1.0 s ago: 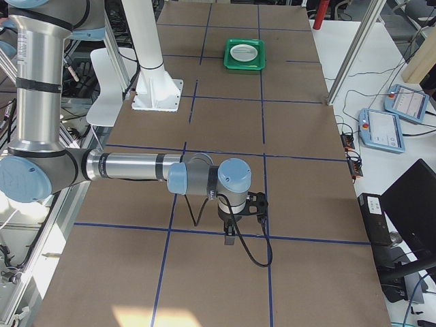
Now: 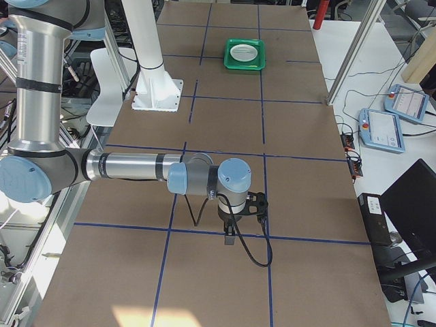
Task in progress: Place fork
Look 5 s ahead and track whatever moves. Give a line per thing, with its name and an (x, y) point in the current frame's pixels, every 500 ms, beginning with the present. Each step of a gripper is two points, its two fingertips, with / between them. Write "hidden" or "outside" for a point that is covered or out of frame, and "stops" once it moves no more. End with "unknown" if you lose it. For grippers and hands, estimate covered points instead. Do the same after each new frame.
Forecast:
right gripper: outside outside (248, 31)/(248, 29) (245, 44)/(245, 42) (243, 52)/(243, 49) stops

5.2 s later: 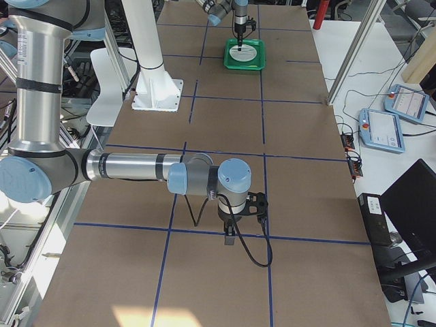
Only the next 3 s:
small pale plastic fork: (240, 50) (241, 42) (242, 38) (241, 37) (241, 37) hidden hidden
right gripper: (240, 51)/(240, 50) (241, 43)/(241, 41) (242, 39)/(242, 38) (241, 38)/(241, 37) (241, 37)/(241, 36) outside outside

